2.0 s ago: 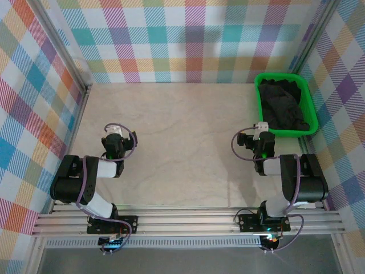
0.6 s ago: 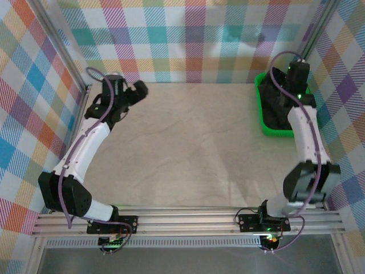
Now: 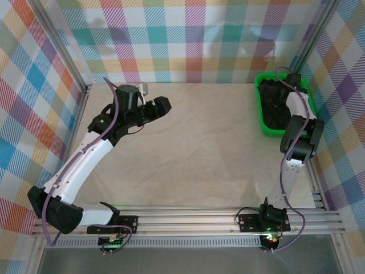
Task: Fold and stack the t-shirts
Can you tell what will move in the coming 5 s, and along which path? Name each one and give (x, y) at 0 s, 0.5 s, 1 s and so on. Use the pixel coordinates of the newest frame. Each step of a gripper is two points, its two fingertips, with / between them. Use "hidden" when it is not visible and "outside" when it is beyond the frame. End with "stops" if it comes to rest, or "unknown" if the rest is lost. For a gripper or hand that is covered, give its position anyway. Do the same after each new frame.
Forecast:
dark grey t-shirt: (282, 107) (282, 105) (276, 48) (206, 107) (176, 134) (176, 134) (176, 133) (175, 133) (174, 132) (175, 128) (175, 123)
robot's left gripper: (156, 111)/(169, 105) (154, 117)/(166, 111) (153, 119)/(165, 113) (136, 124)/(151, 117) (139, 140)/(152, 134) (158, 131)/(171, 125) (157, 124)/(168, 118) (166, 121)/(175, 114) (173, 111)/(173, 110) (165, 73)/(165, 73) (157, 53)/(157, 53)
robot's right gripper: (273, 104)/(279, 109) (278, 89)/(278, 89) (288, 24)/(288, 24) (187, 84)/(198, 87) (207, 117)/(217, 121) (207, 127)/(215, 133) (208, 128)/(212, 135) (208, 126)/(209, 128) (210, 116)/(210, 117) (219, 71)/(220, 71) (231, 40)/(239, 45)

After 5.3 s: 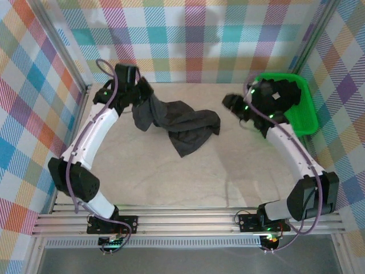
dark grey t-shirt: (176, 120) (171, 131) (169, 135) (179, 122) (214, 105) (223, 109) (183, 133) (181, 133) (181, 133) (184, 132) (187, 132)
robot's left gripper: (149, 90)/(150, 90) (127, 148)/(128, 148) (128, 153)/(128, 153) (140, 138)/(140, 138) (181, 108)/(182, 108) (175, 90)/(176, 90) (120, 145)/(126, 132) (141, 156)/(147, 148) (141, 156)/(147, 149) (136, 158)/(144, 150) (124, 166)/(135, 158)
robot's right gripper: (223, 100)/(230, 106) (203, 126)/(209, 133) (196, 116)/(201, 122) (209, 89)/(209, 89) (259, 38)/(259, 38) (247, 12)/(247, 12) (177, 89)/(184, 94) (220, 135)/(227, 141) (233, 149)/(236, 156) (241, 155)/(241, 155) (258, 161)/(259, 161)

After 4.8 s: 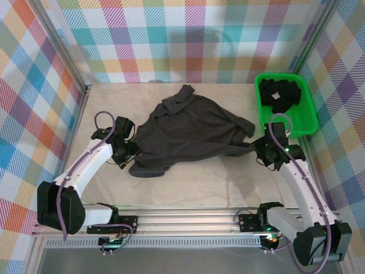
dark grey t-shirt: (187, 131) (188, 134) (188, 134) (195, 123) (206, 105) (175, 93) (171, 96) (178, 73) (175, 91) (167, 124) (171, 128)
robot's left gripper: (127, 163)/(138, 155) (120, 162)/(130, 154) (129, 155)/(137, 150) (135, 146)/(135, 146) (119, 78)/(119, 78) (66, 41)/(66, 41) (84, 36)/(84, 36) (84, 24)/(84, 24) (107, 124)/(106, 111) (121, 166)/(125, 155) (130, 151)/(135, 143)
robot's right gripper: (259, 148)/(259, 149) (260, 164)/(260, 164) (258, 164)/(258, 165) (254, 159)/(254, 159) (262, 88)/(262, 88) (286, 48)/(286, 48) (271, 35)/(271, 35) (270, 14)/(270, 14) (271, 83)/(272, 87) (236, 137)/(242, 144) (224, 122)/(229, 125)

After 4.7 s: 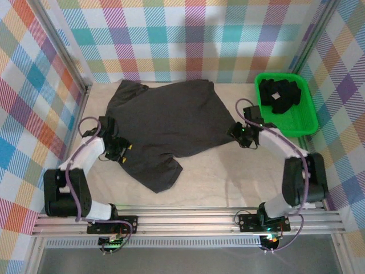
dark grey t-shirt: (165, 126) (174, 129) (184, 133) (180, 136) (178, 137) (177, 138) (177, 138) (179, 138) (181, 139) (182, 140) (184, 133)
robot's left gripper: (125, 158)/(130, 149) (133, 151)/(138, 144) (143, 146)/(149, 140) (136, 154)/(142, 148) (126, 158)/(134, 149) (130, 199)/(138, 190) (140, 191)/(141, 191) (135, 188)/(135, 187) (130, 194)/(130, 194) (132, 176)/(132, 176) (132, 146)/(132, 146)
robot's right gripper: (230, 134)/(236, 138) (224, 125)/(229, 128) (239, 151)/(245, 155) (237, 152)/(243, 156) (236, 147)/(244, 152) (245, 166)/(253, 172) (248, 165)/(253, 170) (253, 164)/(253, 164) (259, 182)/(259, 182) (259, 169)/(259, 169) (258, 153)/(258, 153)

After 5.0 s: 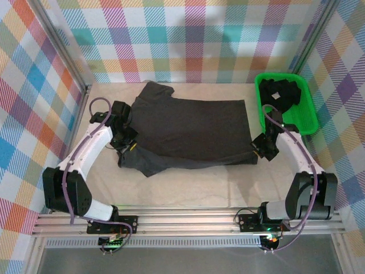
dark grey t-shirt: (184, 133) (184, 130) (184, 127) (184, 127) (184, 127) (183, 128) (181, 130) (181, 143) (181, 146) stops
robot's left gripper: (132, 146)/(132, 146) (130, 137)/(130, 137) (131, 130)/(131, 130) (117, 144)/(126, 135) (117, 163)/(123, 153) (120, 156)/(120, 156) (113, 154)/(113, 154) (113, 179)/(113, 178) (119, 175)/(126, 166) (142, 184)/(147, 174) (147, 169)/(147, 169)
robot's right gripper: (258, 153)/(258, 153) (255, 145)/(255, 145) (253, 139)/(253, 140) (250, 138)/(257, 144) (245, 155)/(253, 162) (248, 158)/(251, 161) (252, 157)/(252, 157) (255, 181)/(255, 181) (238, 156)/(245, 162) (212, 154)/(218, 159) (212, 152)/(217, 156)

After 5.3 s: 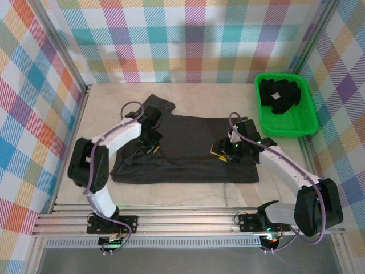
dark grey t-shirt: (181, 146) (181, 146) (181, 146) (181, 146) (179, 145) (168, 153) (169, 159) stops
robot's left gripper: (155, 150)/(155, 150) (162, 144)/(162, 144) (165, 141)/(166, 140) (140, 152)/(148, 147) (122, 175)/(127, 170) (111, 186)/(115, 180) (103, 189)/(109, 182) (121, 115)/(127, 109) (129, 105)/(137, 100) (137, 107)/(146, 103) (140, 108)/(140, 108)
robot's right gripper: (212, 151)/(217, 155) (212, 151)/(217, 155) (214, 152)/(218, 155) (230, 162)/(233, 164) (237, 165)/(238, 166) (223, 176)/(226, 177) (227, 179)/(232, 182) (222, 127)/(230, 131) (220, 124)/(227, 128) (219, 124)/(226, 128) (227, 126)/(234, 129)

